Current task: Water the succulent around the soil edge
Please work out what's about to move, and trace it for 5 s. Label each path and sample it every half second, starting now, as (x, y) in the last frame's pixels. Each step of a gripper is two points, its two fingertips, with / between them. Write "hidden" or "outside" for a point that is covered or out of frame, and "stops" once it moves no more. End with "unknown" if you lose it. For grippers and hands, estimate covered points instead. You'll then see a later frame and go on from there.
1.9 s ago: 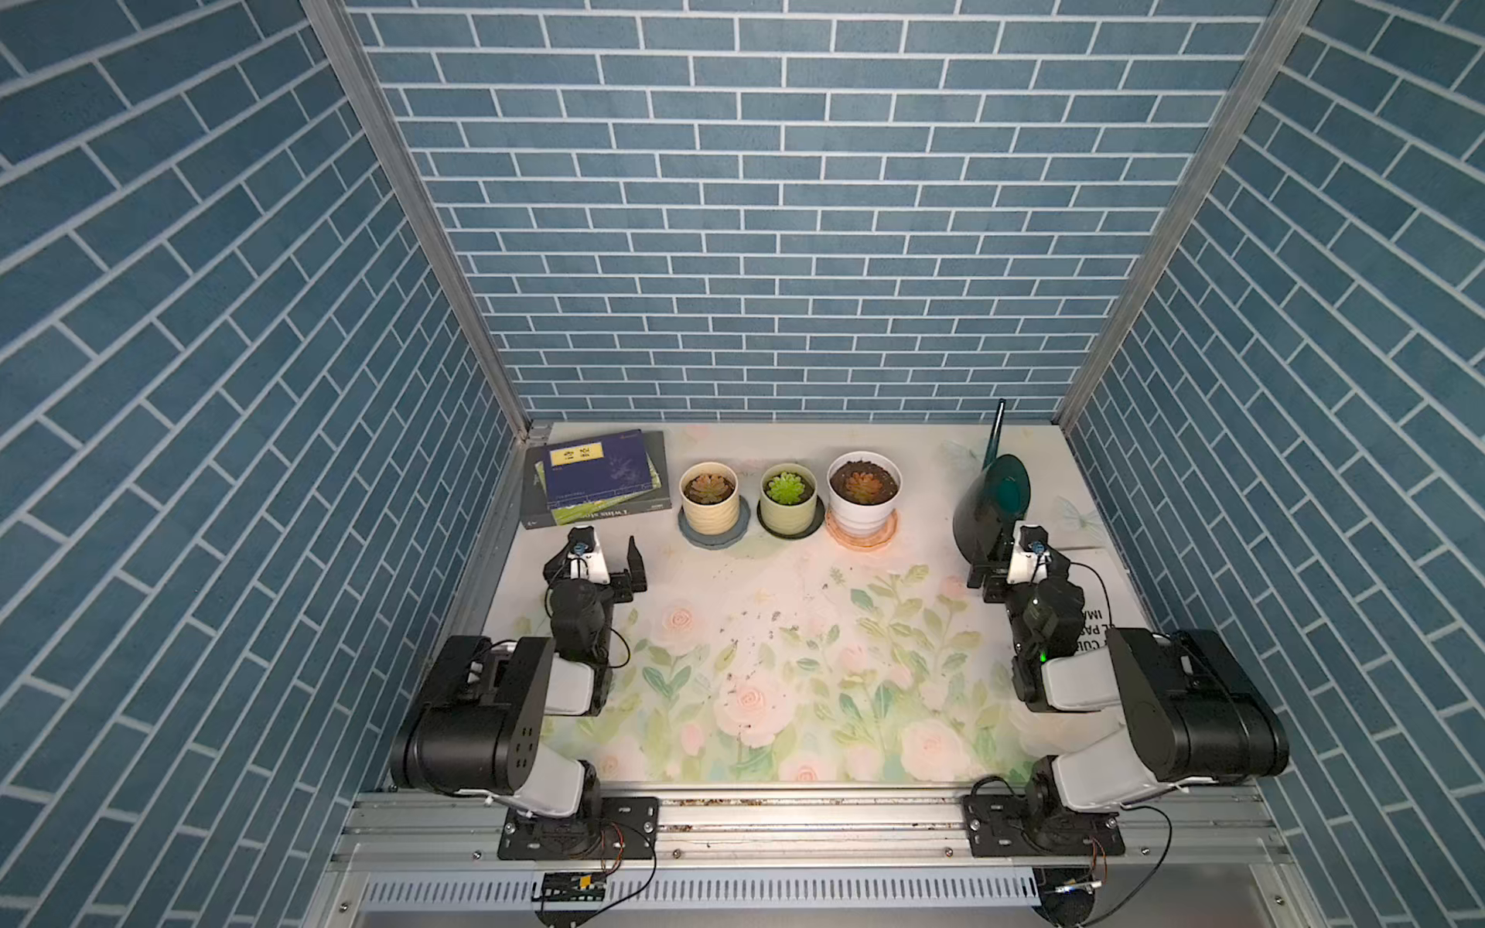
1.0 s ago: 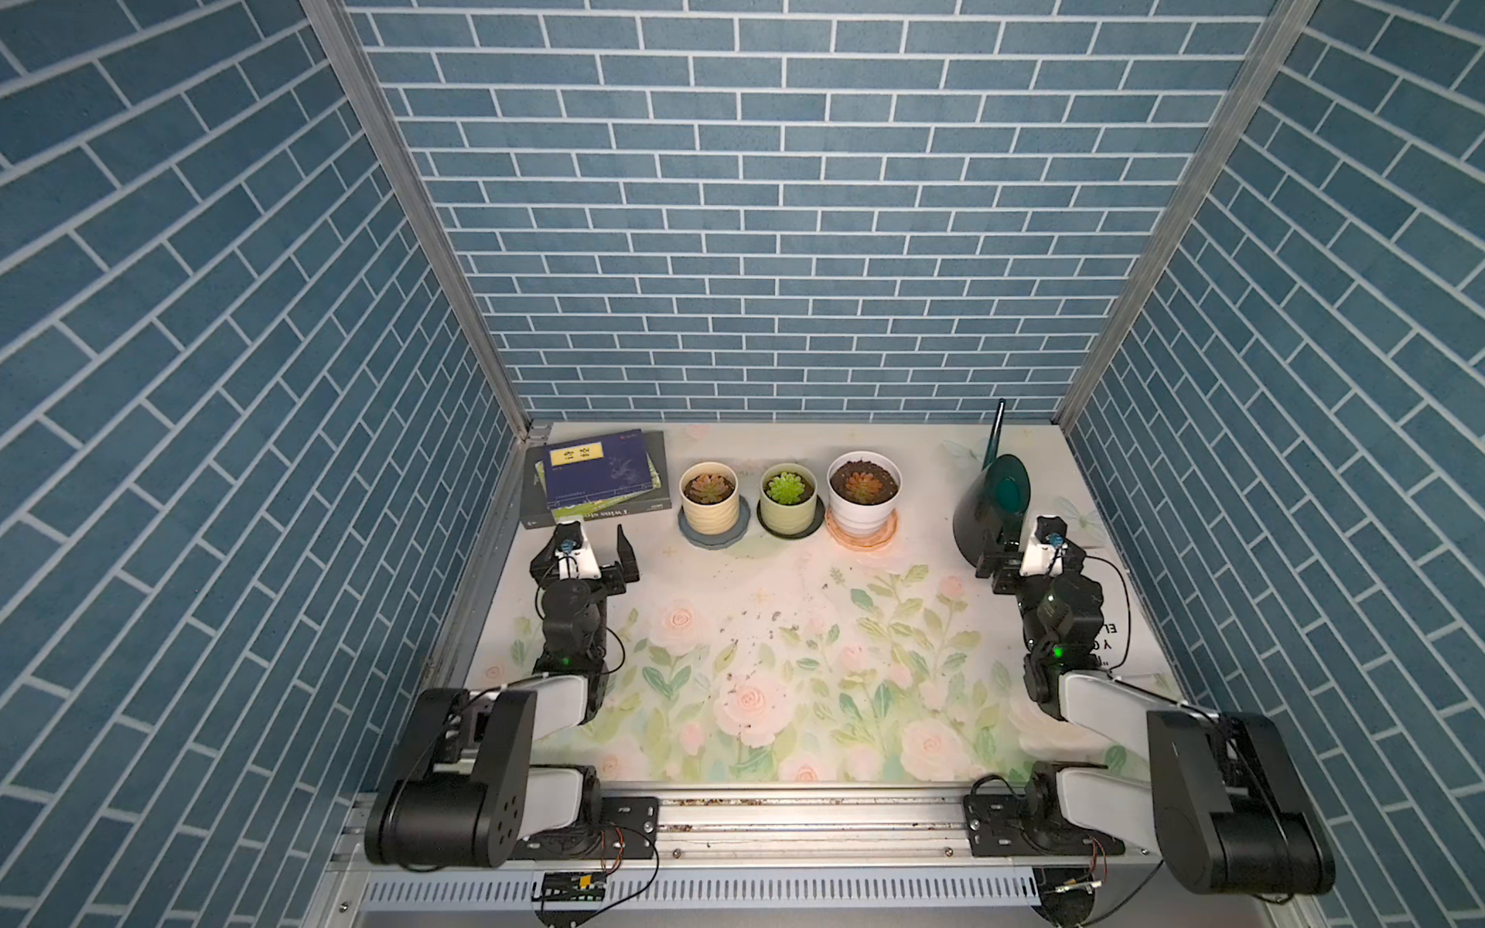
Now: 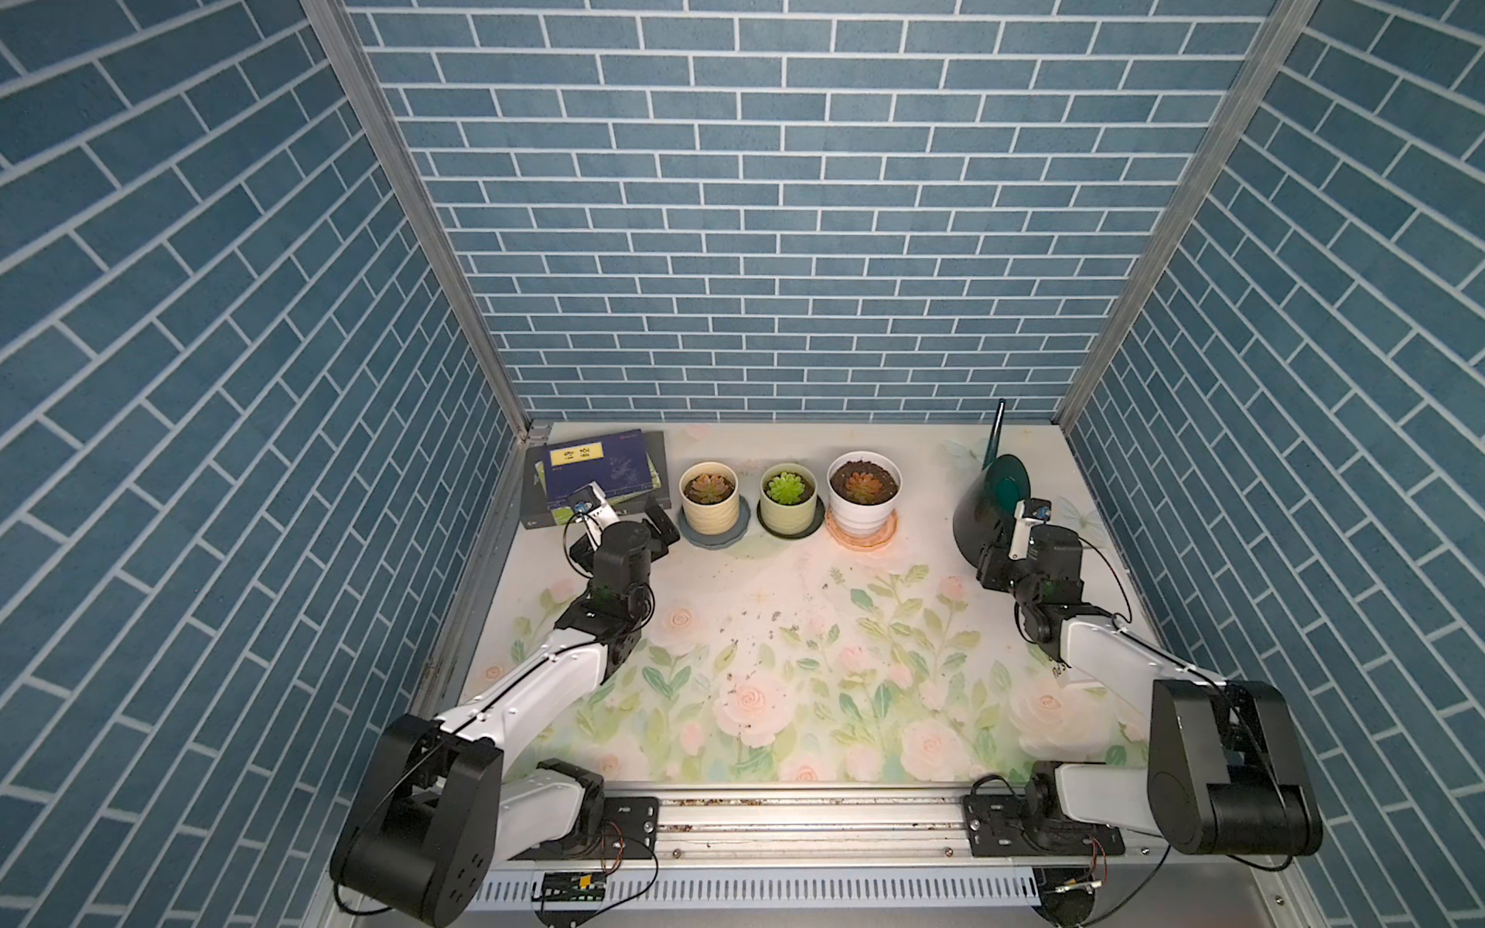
dark green watering can: (991, 508) (990, 500) (988, 492) (985, 512) (996, 522) (991, 528) (977, 523) (970, 510) (963, 496) (993, 515) (977, 531)
robot's left gripper: (599, 527)/(652, 499) (608, 522)/(661, 496) (625, 508)/(677, 485) (675, 497)/(726, 486) (727, 499)/(776, 506) stops
robot's right gripper: (982, 546)/(1015, 552) (996, 545)/(1011, 547) (998, 523)/(1014, 523) (989, 531)/(1005, 523) (1033, 562)/(1047, 549) (1020, 564)/(1027, 546) (1015, 567)/(1021, 548) (986, 540)/(990, 521) (1008, 522)/(1014, 504) (1041, 552)/(1047, 533) (1022, 566)/(1027, 547)

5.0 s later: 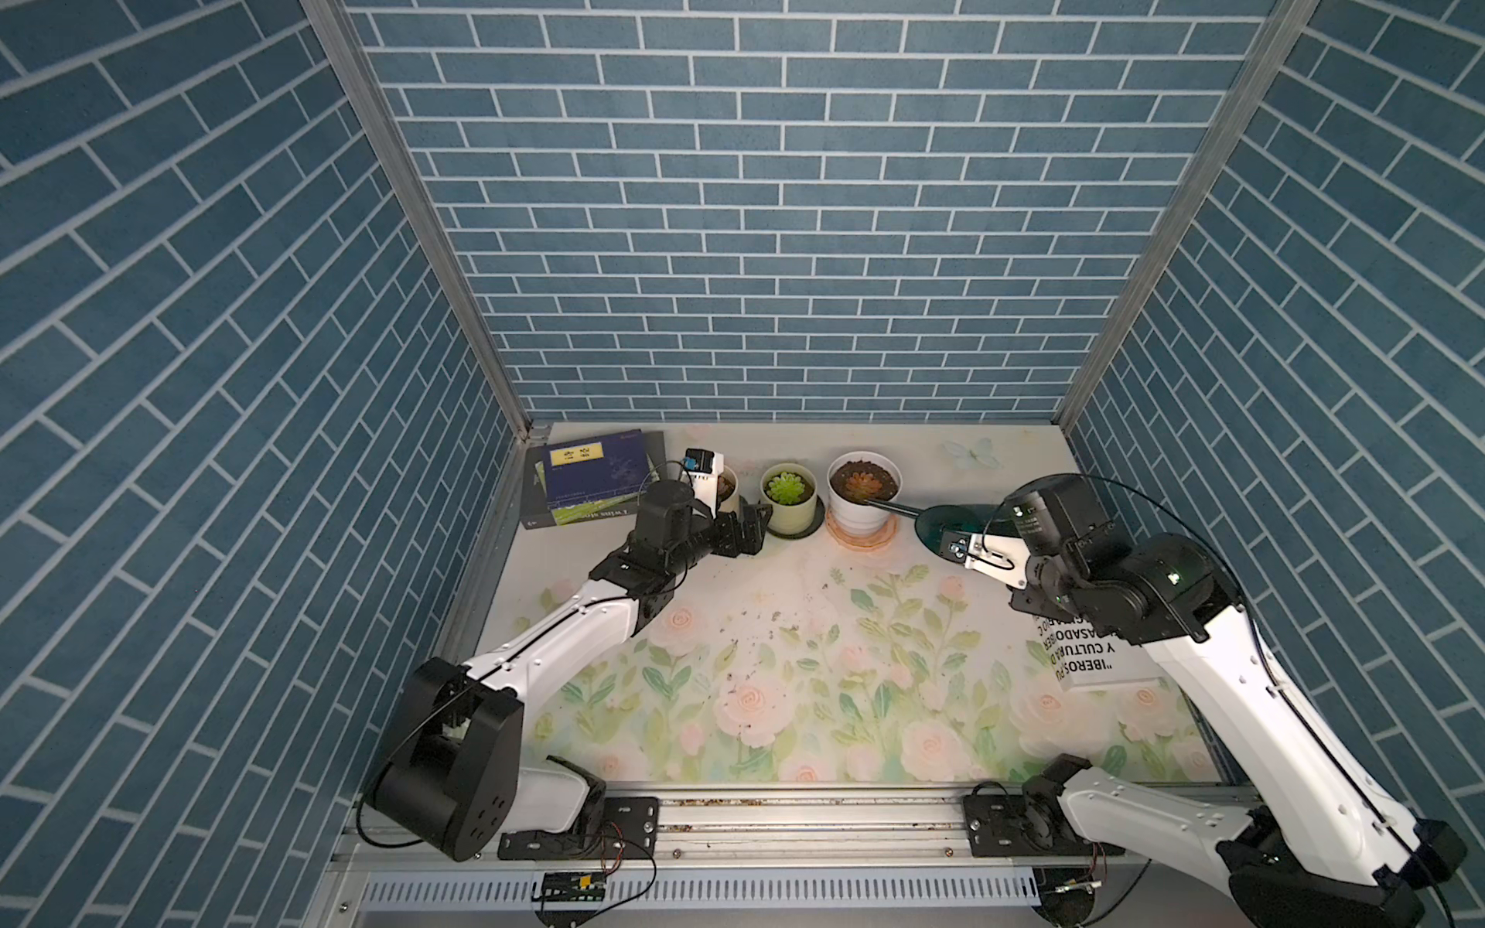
dark green watering can: (977, 531) (967, 514) (991, 507) (979, 521) (962, 504) (963, 484) (982, 478) (997, 498) (971, 506) (977, 494) (990, 484)
robot's right gripper: (1022, 566)/(1027, 547) (1003, 546)/(1008, 528) (1033, 545)/(1039, 526) (1027, 561)/(1031, 542) (995, 541)/(998, 522) (993, 516)/(994, 498) (1022, 512)/(1024, 493) (1043, 545)/(1044, 526) (1015, 546)/(1016, 527) (999, 527)/(999, 509) (1023, 521)/(1024, 503)

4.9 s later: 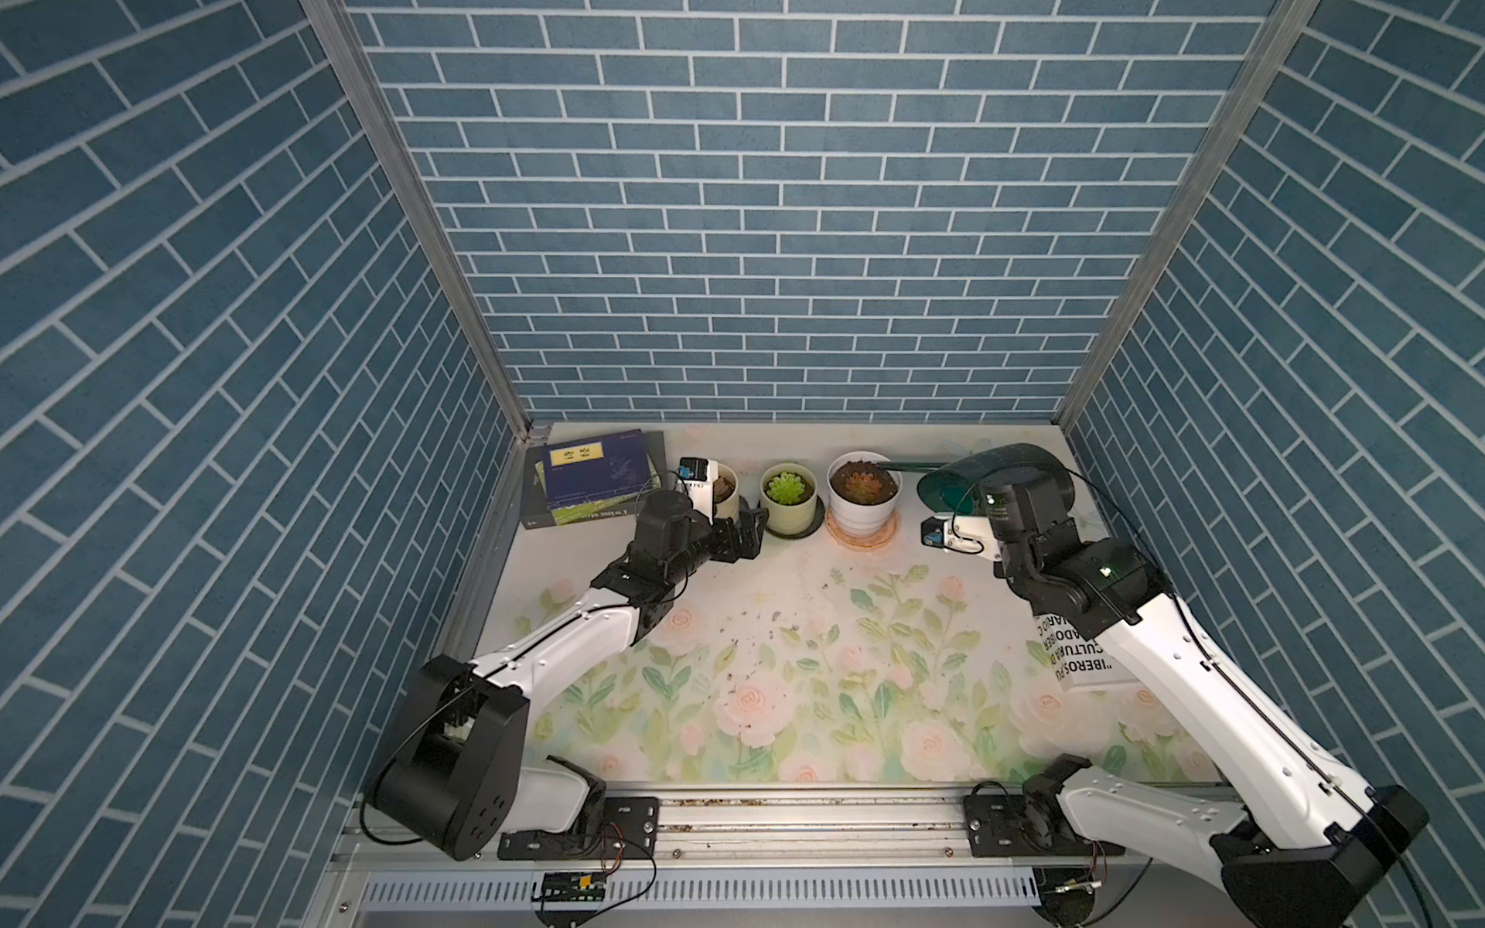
dark green watering can: (988, 480) (997, 497) (983, 505) (969, 495) (979, 479) (970, 474) (944, 475) (919, 473) (921, 513) (922, 521) (923, 507)
robot's left gripper: (717, 509)/(767, 513) (717, 508)/(767, 512) (716, 508)/(766, 512) (717, 512)/(767, 516) (718, 514)/(767, 518) (717, 514)/(767, 517) (701, 517)/(751, 506) (691, 522)/(740, 505) (678, 523)/(726, 505) stops
robot's right gripper: (1016, 520)/(1017, 502) (1039, 538)/(1040, 519) (1026, 547)/(1026, 529) (1003, 533)/(1003, 515) (1012, 514)/(1012, 496) (1026, 516)/(1028, 498) (974, 516)/(976, 498) (957, 502)/(961, 483) (952, 536)/(962, 519) (945, 554)/(955, 537) (947, 536)/(951, 517)

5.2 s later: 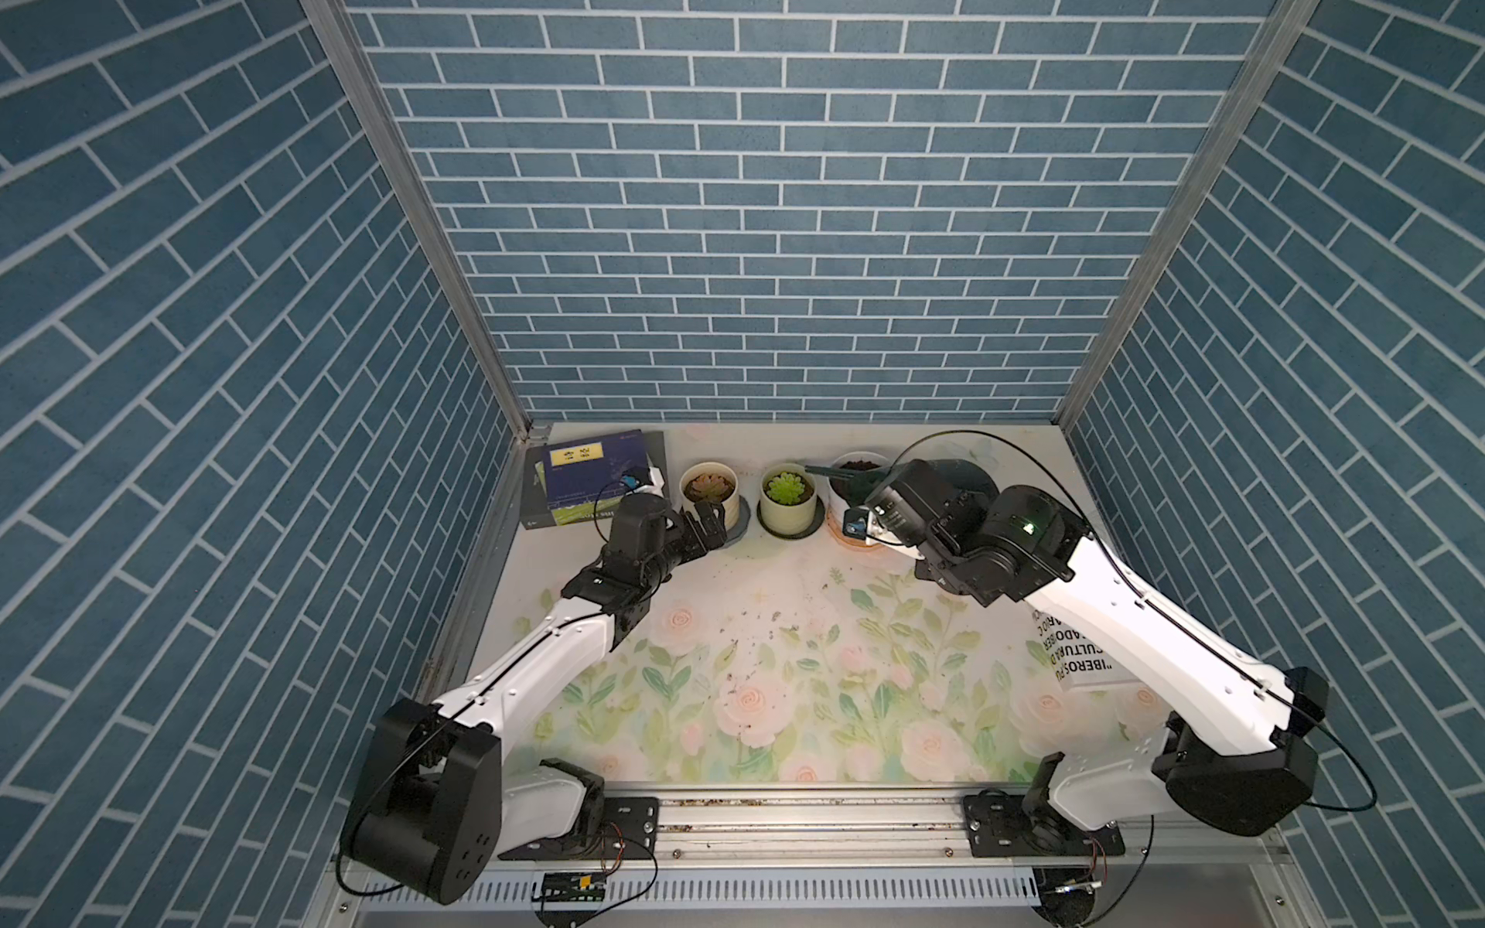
dark green watering can: (924, 501) (915, 488) (915, 493) (896, 494) (885, 475) (909, 475) (923, 492) (907, 498) (893, 481) (887, 461) (911, 455)
robot's right gripper: (940, 527)/(942, 508) (932, 517)/(931, 498) (937, 533)/(935, 514) (921, 533)/(918, 515) (906, 515)/(902, 498) (937, 513)/(934, 496) (952, 535)/(948, 517) (932, 536)/(927, 519) (913, 523)/(908, 506) (909, 496)/(904, 480) (939, 490)/(935, 473)

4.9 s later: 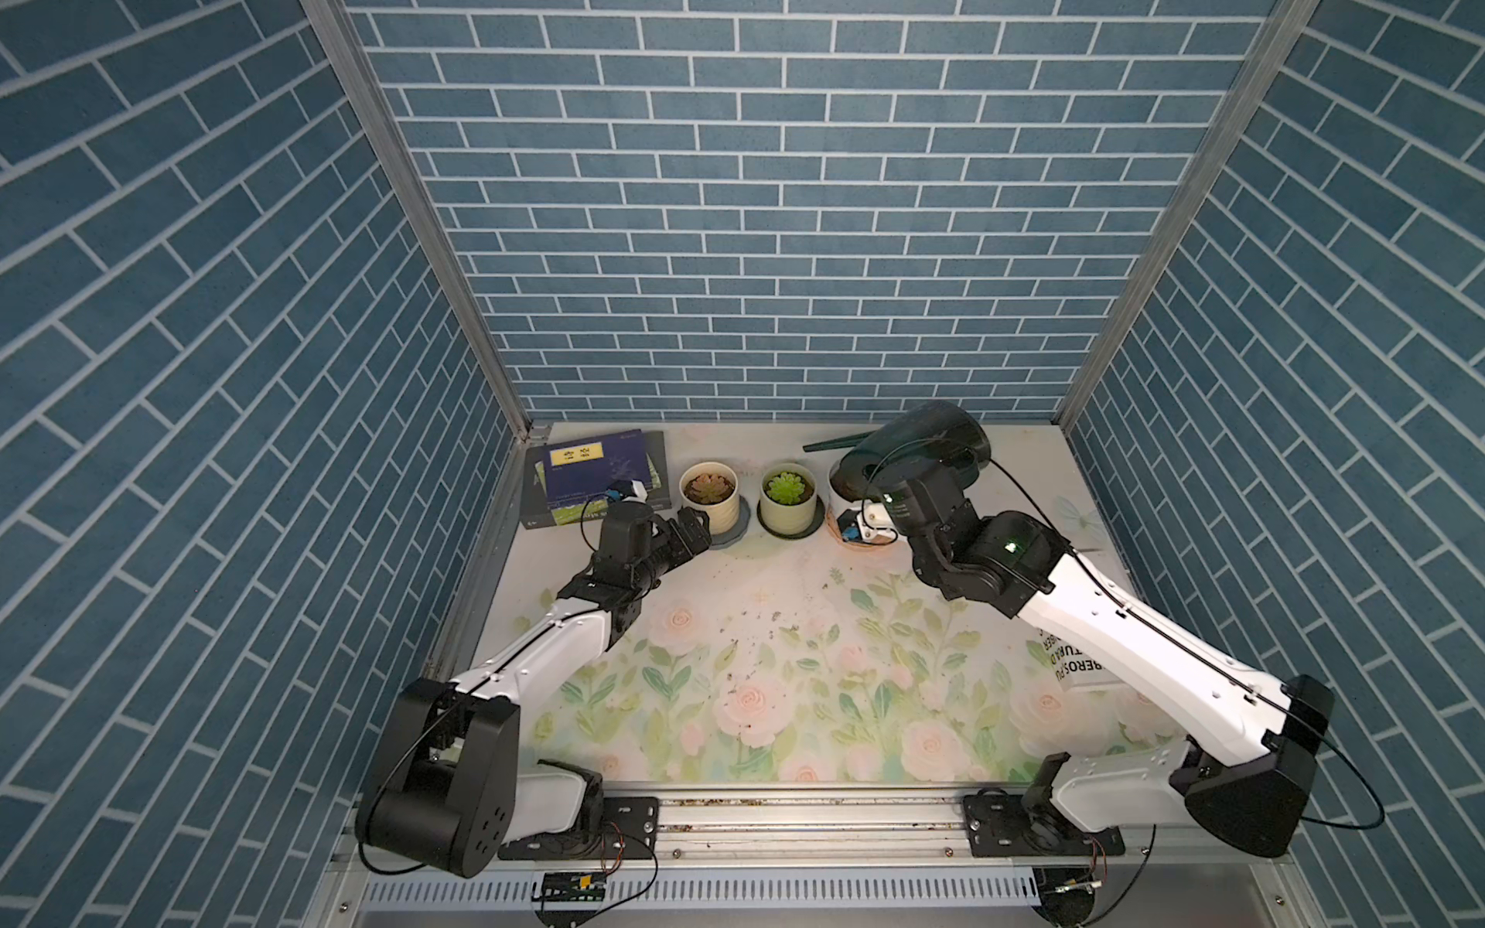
dark green watering can: (910, 450) (919, 476) (905, 470) (891, 464) (919, 469) (914, 478) (896, 480) (894, 467) (895, 464) (866, 469) (840, 471)
robot's left gripper: (662, 541)/(705, 516) (659, 541)/(702, 516) (657, 538)/(700, 513) (653, 537)/(695, 512) (652, 538)/(695, 512) (651, 538)/(694, 512) (650, 538)/(693, 512) (650, 538)/(693, 512) (645, 537)/(687, 510) (632, 535)/(675, 506) (629, 536)/(672, 508)
robot's right gripper: (933, 488)/(930, 471) (944, 511)/(938, 494) (925, 516)/(919, 499) (918, 499)/(913, 483) (945, 507)/(940, 491) (938, 517)/(932, 501) (923, 518)/(916, 502) (913, 502)/(908, 487) (920, 500)/(915, 484) (898, 508)/(892, 492) (863, 501)/(856, 487)

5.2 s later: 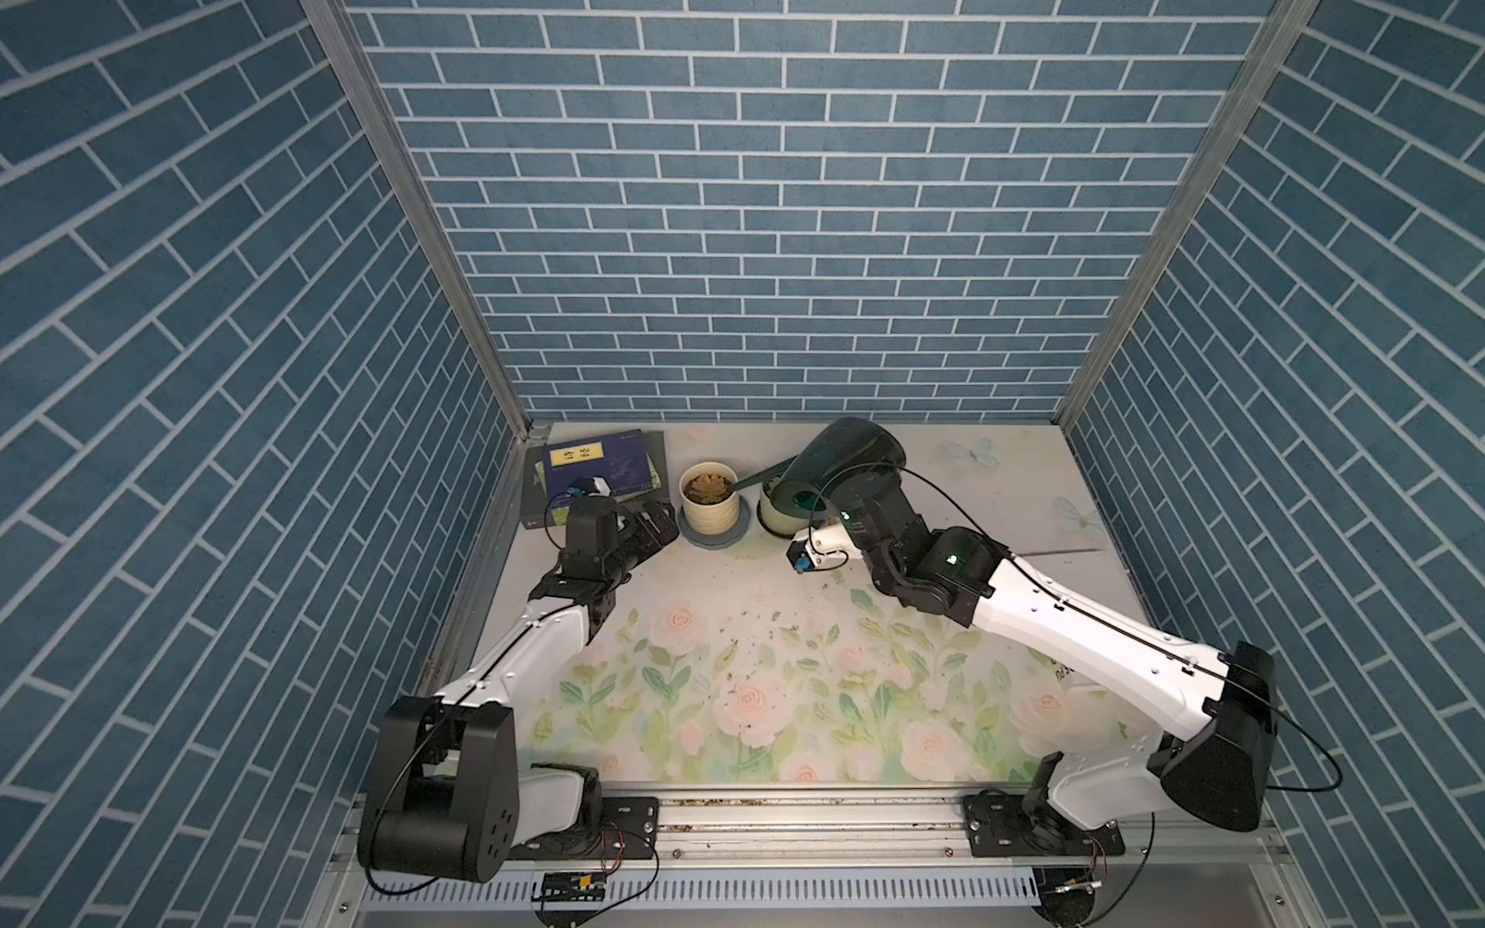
dark green watering can: (835, 471) (830, 463) (824, 456) (817, 451) (808, 456) (798, 462) (796, 438) (819, 438) (817, 444) (810, 445) (803, 445)
robot's right gripper: (866, 500)/(859, 486) (859, 504)/(852, 490) (832, 489)/(824, 475) (850, 477)/(842, 463) (861, 492)/(853, 479) (828, 492)/(818, 480) (830, 470)/(821, 458) (848, 468)/(839, 456) (856, 475)/(846, 463) (828, 485)/(818, 474) (839, 470)/(830, 459)

